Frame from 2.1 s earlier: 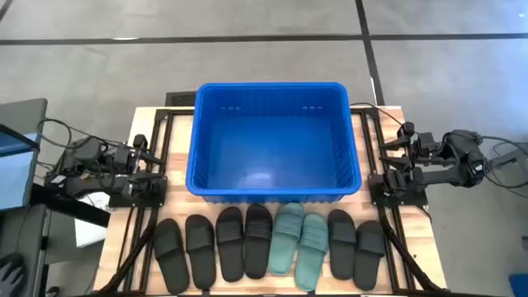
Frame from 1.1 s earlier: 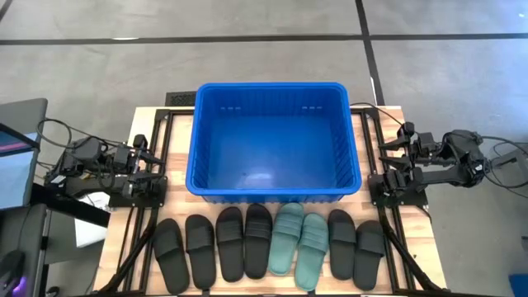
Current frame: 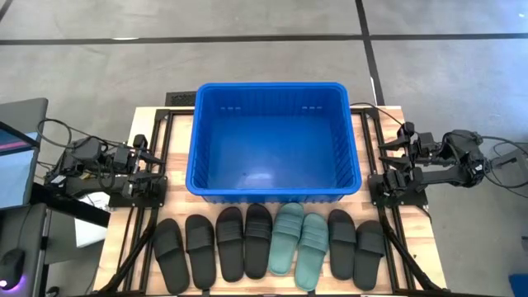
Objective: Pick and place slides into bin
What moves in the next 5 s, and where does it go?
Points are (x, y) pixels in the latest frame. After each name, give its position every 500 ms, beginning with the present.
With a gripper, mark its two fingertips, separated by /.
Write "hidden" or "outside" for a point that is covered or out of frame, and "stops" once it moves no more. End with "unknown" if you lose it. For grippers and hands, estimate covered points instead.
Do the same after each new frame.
robot's left gripper: (167, 164)/(164, 175) (166, 148)/(165, 158) (165, 142)/(163, 148) (167, 140)/(167, 143) (168, 141)/(168, 144) (170, 149)/(170, 152) (171, 153)/(170, 156) (170, 153)/(165, 159) (180, 159)/(176, 166) (163, 147)/(158, 156) (171, 152)/(166, 161)
robot's right gripper: (379, 158)/(377, 148) (379, 158)/(377, 148) (379, 158)/(377, 148) (387, 150)/(384, 141) (413, 134)/(405, 126) (372, 152)/(364, 145) (355, 155)/(351, 145) (361, 147)/(358, 136) (360, 150)/(358, 140) (360, 150)/(358, 140) (358, 157)/(355, 146)

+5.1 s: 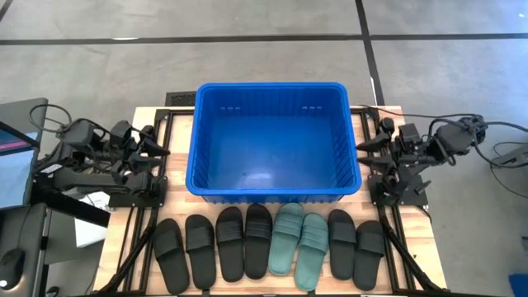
robot's left gripper: (171, 154)/(166, 162) (166, 154)/(160, 162) (167, 150)/(161, 158) (174, 146)/(169, 155) (180, 143)/(175, 153) (179, 139)/(175, 149) (182, 142)/(178, 152) (184, 142)/(181, 151) (181, 145)/(178, 155) (187, 168)/(183, 176) (191, 184)/(187, 194)
robot's right gripper: (358, 161)/(355, 150) (369, 155)/(367, 144) (371, 153)/(369, 142) (371, 144)/(370, 135) (373, 148)/(370, 139) (355, 147)/(353, 139) (343, 133)/(341, 126) (342, 136)/(341, 129) (336, 139)/(336, 131) (329, 146)/(328, 139) (327, 146)/(326, 139)

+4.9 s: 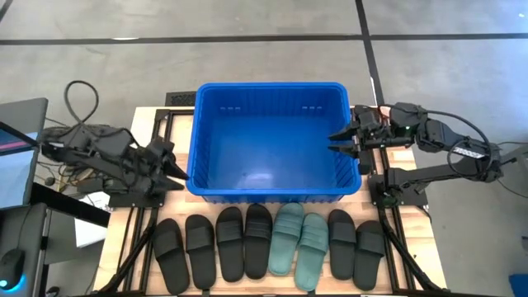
robot's left gripper: (190, 180)/(185, 189) (192, 213)/(190, 222) (188, 243)/(190, 252) (181, 257)/(185, 266) (164, 256)/(168, 266) (168, 253)/(172, 263) (168, 247)/(172, 259) (164, 239)/(169, 251) (163, 235)/(169, 246) (162, 239)/(167, 248) (163, 240)/(167, 247)

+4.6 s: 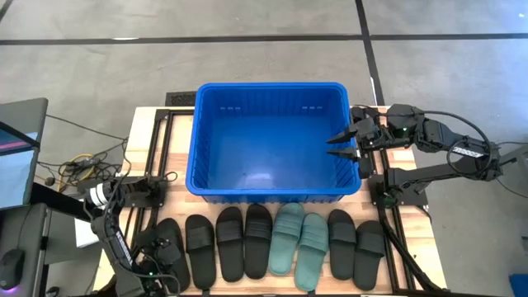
black slide sandal: (171, 256) (172, 253) (172, 251) (172, 259) (176, 270) (184, 280) (207, 273) (240, 228) (247, 166) (234, 133) (225, 128)
robot's left gripper: (162, 239)/(167, 248) (163, 238)/(167, 245) (164, 237)/(166, 240) (163, 239)/(163, 239) (164, 258)/(164, 258) (170, 270)/(170, 270) (204, 253)/(204, 253) (238, 210)/(238, 210) (244, 147)/(244, 147) (228, 106)/(228, 106) (229, 109)/(229, 109)
robot's right gripper: (327, 151)/(326, 143) (327, 151)/(326, 143) (327, 151)/(326, 143) (327, 151)/(326, 143) (327, 151)/(326, 143) (327, 151)/(326, 143) (327, 152)/(326, 145) (328, 154)/(326, 146) (327, 154)/(326, 146) (319, 154)/(318, 147) (306, 148)/(305, 140)

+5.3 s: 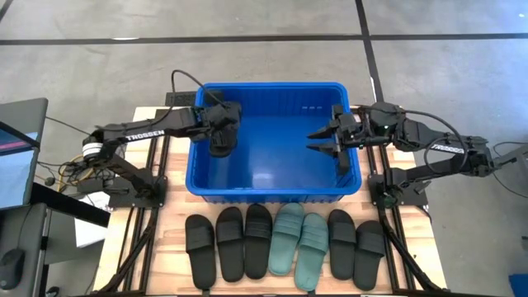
black slide sandal: (225, 129) (224, 130) (224, 131) (223, 134) (222, 137) (225, 139) (222, 137) (220, 138) (219, 139) stops
robot's left gripper: (226, 113)/(226, 113) (225, 114)/(225, 114) (221, 114)/(221, 114) (223, 120)/(223, 120) (222, 120)/(222, 120) (222, 125)/(222, 125) (220, 124)/(220, 124) (218, 122)/(218, 125) (219, 123)/(219, 127) (219, 124)/(220, 130) (218, 125)/(220, 133)
robot's right gripper: (308, 145)/(307, 138) (308, 143)/(307, 135) (302, 139)/(301, 132) (297, 142)/(297, 135) stops

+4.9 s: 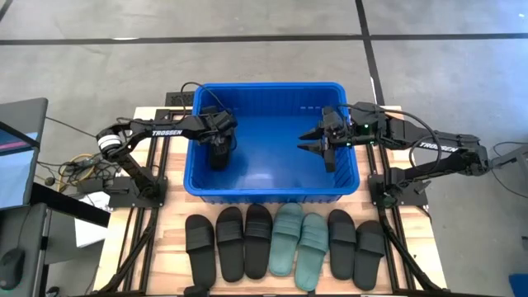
robot's left gripper: (218, 125)/(220, 133) (220, 127)/(221, 136) (223, 126)/(225, 135) (223, 125)/(224, 134) (230, 129)/(231, 140) (218, 161)/(218, 173) (212, 199)/(214, 212) (211, 231)/(214, 243) (206, 253)/(209, 266) (199, 263)/(202, 274) (192, 261)/(196, 272)
robot's right gripper: (298, 146)/(298, 139) (298, 146)/(298, 139) (298, 146)/(298, 139) (299, 147)/(299, 140) (300, 152)/(299, 145) (300, 157)/(299, 149) (300, 156)/(299, 149) (301, 159)/(299, 152) (301, 161)/(299, 153) (301, 161)/(299, 153) (302, 167)/(300, 159)

